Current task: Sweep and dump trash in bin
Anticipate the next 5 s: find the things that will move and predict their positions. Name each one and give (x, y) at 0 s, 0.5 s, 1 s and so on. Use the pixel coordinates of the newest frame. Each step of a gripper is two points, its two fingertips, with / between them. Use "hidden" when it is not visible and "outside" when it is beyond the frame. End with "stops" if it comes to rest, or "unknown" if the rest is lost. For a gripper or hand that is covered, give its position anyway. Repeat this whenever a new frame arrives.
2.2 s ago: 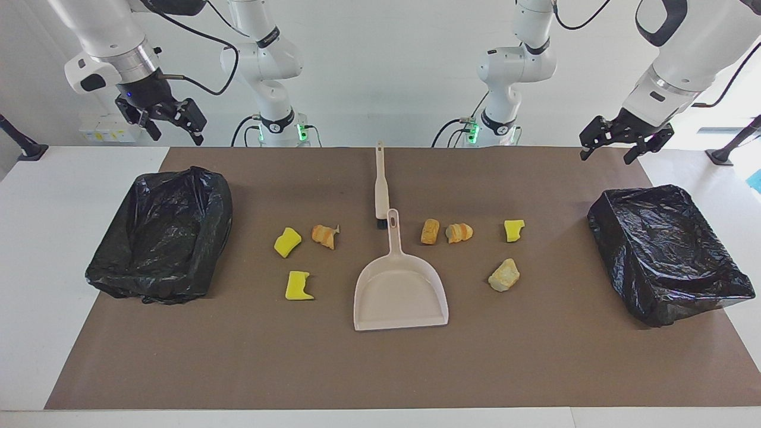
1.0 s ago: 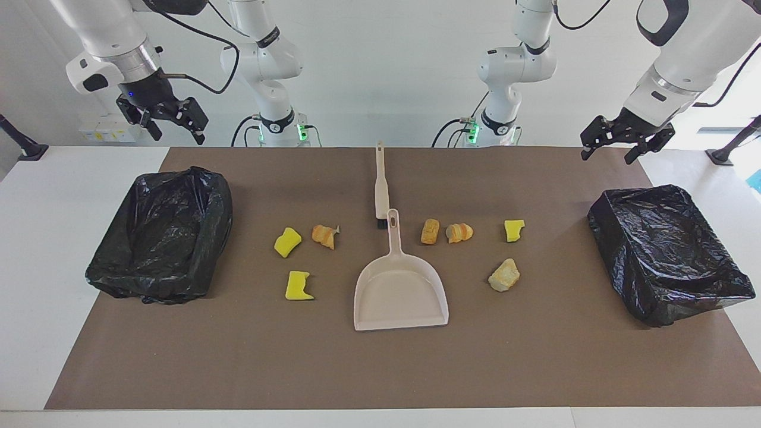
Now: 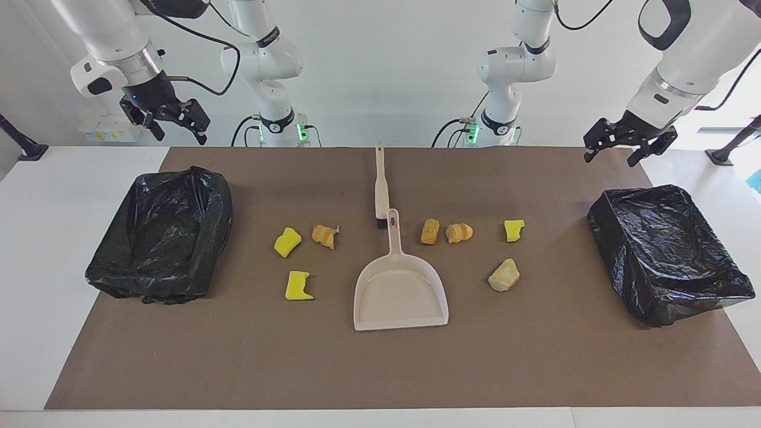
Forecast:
beige hand brush: (380, 190) (380, 190) (380, 190) (380, 190) (380, 190) (380, 190) (380, 190) (380, 190) hidden (410, 182) (428, 184)
robot's left gripper: (587, 161)/(627, 165) (540, 178)/(579, 183) (473, 187)/(508, 193) (416, 182)/(448, 188) (376, 171)/(405, 176) (365, 171)/(392, 174) (366, 172)/(391, 174) (374, 175)/(385, 176) (385, 177)/(393, 177) (399, 170)/(407, 170) (415, 161)/(423, 161)
robot's right gripper: (163, 139)/(202, 143) (170, 144)/(208, 148) (174, 142)/(212, 145) (190, 136)/(229, 137) (186, 150)/(225, 153) (202, 196)/(242, 198) (283, 230)/(321, 230) (345, 238)/(381, 237) (372, 239)/(405, 236) (376, 237)/(407, 234) (387, 234)/(398, 234)

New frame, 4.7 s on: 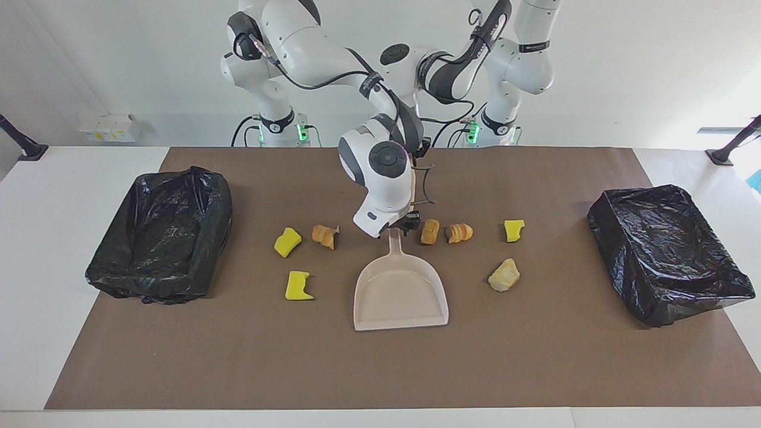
beige dustpan: (400, 287) (397, 288) (394, 290) (391, 281) (367, 246) (374, 230) (382, 230) stops
beige hand brush: (410, 182) (438, 186) (465, 190) (491, 200) (536, 216) (532, 255) (505, 247) (507, 230) (532, 225) (543, 223) (529, 211)
pale bread chunk: (504, 275) (504, 275) (504, 275) (504, 275) (504, 275) (503, 275) (482, 253) (474, 241) stops
robot's left gripper: (404, 166)/(412, 166) (425, 162)/(433, 162) (462, 172)/(470, 172) (502, 184)/(511, 184) (541, 203)/(550, 203) (536, 247)/(545, 249) (515, 226)/(523, 231) (512, 207)/(520, 212) (525, 202)/(534, 202) (530, 200)/(538, 198) (512, 194)/(520, 192)
robot's right gripper: (380, 236)/(403, 234) (385, 235)/(396, 234) (371, 237)/(382, 234) (323, 216)/(334, 209) (305, 213)/(310, 203) (326, 217)/(329, 207) (332, 216)/(335, 207) (332, 217)/(335, 208) stops

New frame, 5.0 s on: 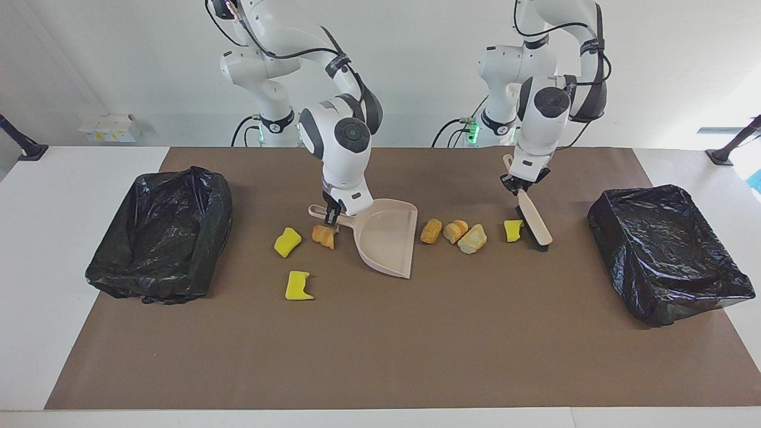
beige dustpan: (380, 235) (380, 235) (380, 235) (379, 234) (379, 234) (379, 234) (356, 240) (270, 235) (193, 220) (145, 198) (117, 199)
beige hand brush: (530, 210) (501, 214) (468, 216) (427, 214) (408, 211) (434, 220) (456, 226) (436, 201) (421, 185) (416, 182) (412, 184)
small brown bread roll: (432, 231) (432, 231) (414, 227) (386, 222) (371, 221) (371, 221) (348, 225) (269, 217) (194, 200) (145, 180) (125, 182)
small striped croissant: (455, 231) (454, 231) (436, 227) (405, 219) (389, 215) (391, 218) (371, 223) (294, 220) (222, 206) (174, 185) (151, 186)
small notched yellow sponge piece: (514, 229) (490, 234) (458, 237) (414, 235) (390, 233) (399, 238) (375, 243) (286, 241) (206, 227) (158, 204) (140, 206)
pale bread chunk: (472, 239) (468, 240) (439, 240) (397, 243) (377, 244) (378, 245) (352, 250) (258, 244) (175, 227) (128, 206) (111, 209)
robot's left gripper: (513, 194)/(520, 192) (488, 197)/(496, 195) (460, 198)/(469, 198) (419, 199)/(427, 200) (402, 194)/(410, 195) (433, 205)/(441, 205) (453, 209)/(461, 208) (437, 192)/(445, 190) (405, 165)/(413, 164) (404, 168)/(412, 167) (406, 176)/(435, 172)
robot's right gripper: (331, 223)/(334, 213) (330, 222)/(333, 213) (330, 223)/(333, 214) (330, 226)/(332, 217) (330, 226)/(332, 217) (330, 226)/(332, 217) (302, 227)/(306, 218) (229, 209)/(238, 200) (125, 187)/(135, 179) (75, 165)/(85, 156) (35, 163)/(44, 154)

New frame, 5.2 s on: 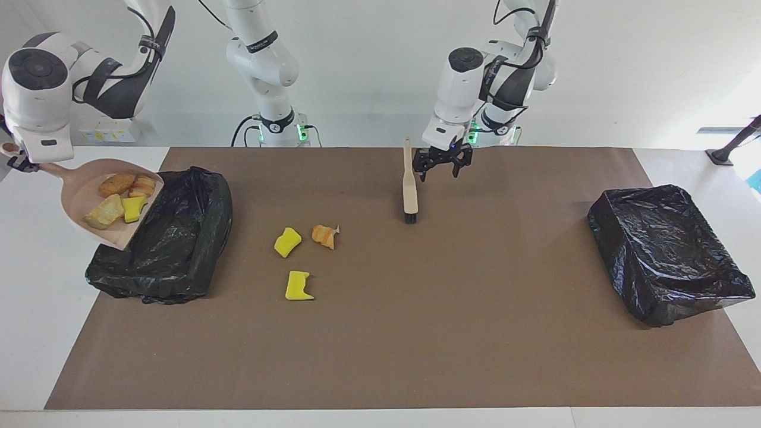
beige dustpan: (105, 200) (105, 201) (102, 200) (117, 201) (182, 220) (273, 256) (352, 285) (407, 296) (422, 294) stops
small brown bread roll: (117, 184) (151, 194) (167, 204) (167, 206) hidden (167, 206) stops
small striped croissant: (141, 188) (180, 235) stops
small notched yellow sponge piece: (133, 208) (155, 224) (148, 230) (144, 226) hidden (144, 226) stops
pale bread chunk: (105, 212) (185, 206) (187, 207) (187, 207) hidden (187, 207) stops
robot's left gripper: (422, 181)/(452, 177) (473, 200)/(507, 197) (524, 190)/(562, 189) (567, 179)/(606, 180) (579, 180)/(619, 182) (580, 180)/(620, 182) (579, 180)/(619, 182) (578, 180)/(618, 183) (576, 180)/(616, 183) (567, 187)/(608, 191) (516, 219)/(555, 224)
robot's right gripper: (32, 167)/(41, 158) (31, 172)/(39, 162) (27, 171)/(35, 161) (32, 160)/(42, 150) (133, 173)/(145, 166) (253, 192)/(266, 190) (343, 228)/(355, 228) (411, 241)/(422, 241) (416, 241)/(427, 241) (407, 234)/(435, 233) (385, 197)/(419, 196)

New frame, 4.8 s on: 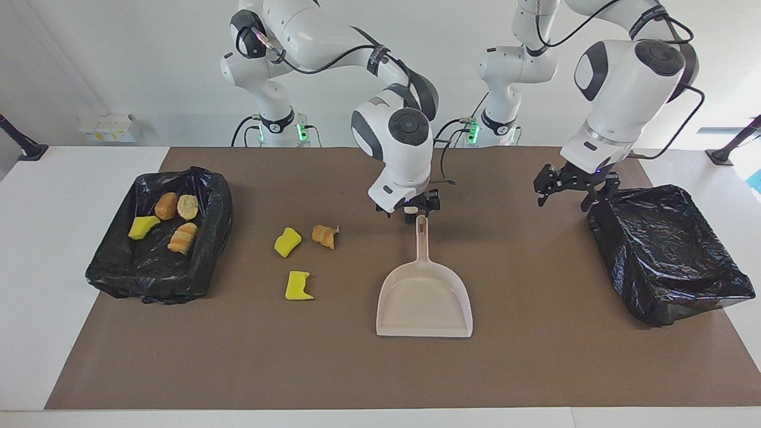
beige dustpan: (423, 294) (423, 294) (423, 294) (423, 294) (422, 295) (422, 299) (430, 301) (445, 286) (437, 260) (420, 235) (410, 227)
beige hand brush: (409, 185) (409, 185) (409, 185) (407, 185) (396, 186) (352, 190) (299, 200) (275, 215) (299, 215) (329, 209) (368, 201)
yellow sponge chunk: (288, 243) (288, 243) (288, 243) (288, 243) (288, 243) (288, 243) (288, 243) (290, 242) (307, 237) (337, 229) (377, 226)
torn croissant piece: (325, 237) (325, 237) (325, 237) (325, 237) (325, 237) (325, 237) (325, 237) (326, 236) (333, 236) (354, 237) (382, 244)
robot's left gripper: (537, 207)/(577, 211) (477, 238)/(515, 244) (439, 251)/(474, 256) (414, 245)/(447, 248) (409, 243)/(434, 245) (418, 245)/(429, 247) (451, 248)/(462, 253) (476, 226)/(485, 234) (476, 214)/(482, 223) (459, 203)/(462, 212) (455, 205)/(459, 213)
robot's right gripper: (388, 212)/(422, 211) (394, 162)/(426, 160) (395, 154)/(423, 153) (400, 158)/(416, 157) (399, 165)/(407, 165) (354, 151)/(362, 152) (283, 173)/(292, 173) (281, 183)/(289, 184) (309, 181)/(317, 180) (325, 175)/(333, 175) (372, 167)/(379, 166)

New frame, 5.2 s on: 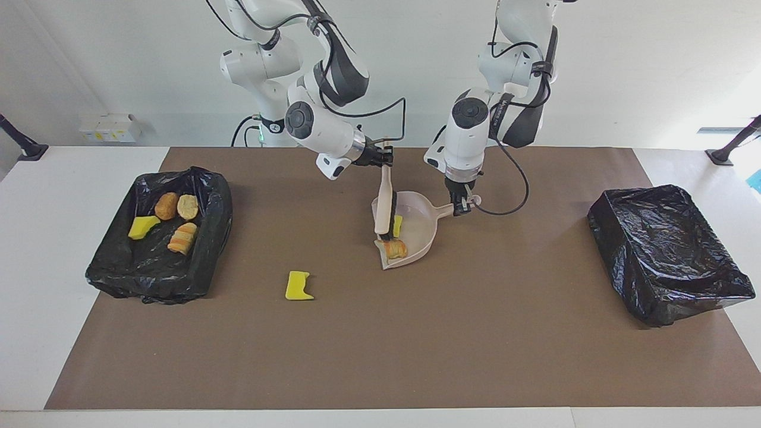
beige dustpan: (409, 227) (407, 231) (412, 237) (417, 243) (414, 242) (405, 240) (406, 242) (424, 245) (467, 244) (525, 236) (565, 226)
beige hand brush: (385, 199) (367, 199) (322, 234) (295, 267) (347, 243) (388, 216) (374, 202) (358, 188) (367, 182) (386, 184) (395, 187)
yellow sponge chunk: (394, 226) (390, 230) (394, 237) (402, 244) (408, 241) (416, 235) (415, 238) (433, 241) (476, 240) (534, 234) (573, 226)
torn croissant piece: (394, 248) (391, 253) (398, 260) (408, 267) (410, 266) (408, 262) (406, 264) (423, 266) (465, 266) (522, 259) (561, 248)
L-shaped yellow sponge piece: (298, 285) (298, 285) (298, 285) (312, 278) (359, 255) (399, 235) (399, 236) (417, 237) (460, 235) (518, 227) (556, 218)
robot's left gripper: (453, 207)/(456, 215) (451, 216)/(454, 224) (455, 220)/(459, 228) (459, 214)/(465, 222) (456, 212)/(461, 220) (445, 214)/(450, 222) (449, 220)/(453, 229) (467, 226)/(472, 235) (518, 222)/(524, 232) (580, 220)/(586, 230) (634, 208)/(640, 218)
robot's right gripper: (382, 165)/(390, 164) (347, 170)/(355, 169) (274, 217)/(284, 216) (267, 242)/(276, 240) (332, 211)/(340, 209) (383, 182)/(391, 181) (362, 167)/(371, 165) (346, 150)/(354, 149) (367, 150)/(375, 150) (385, 156)/(392, 156) (391, 159)/(399, 159)

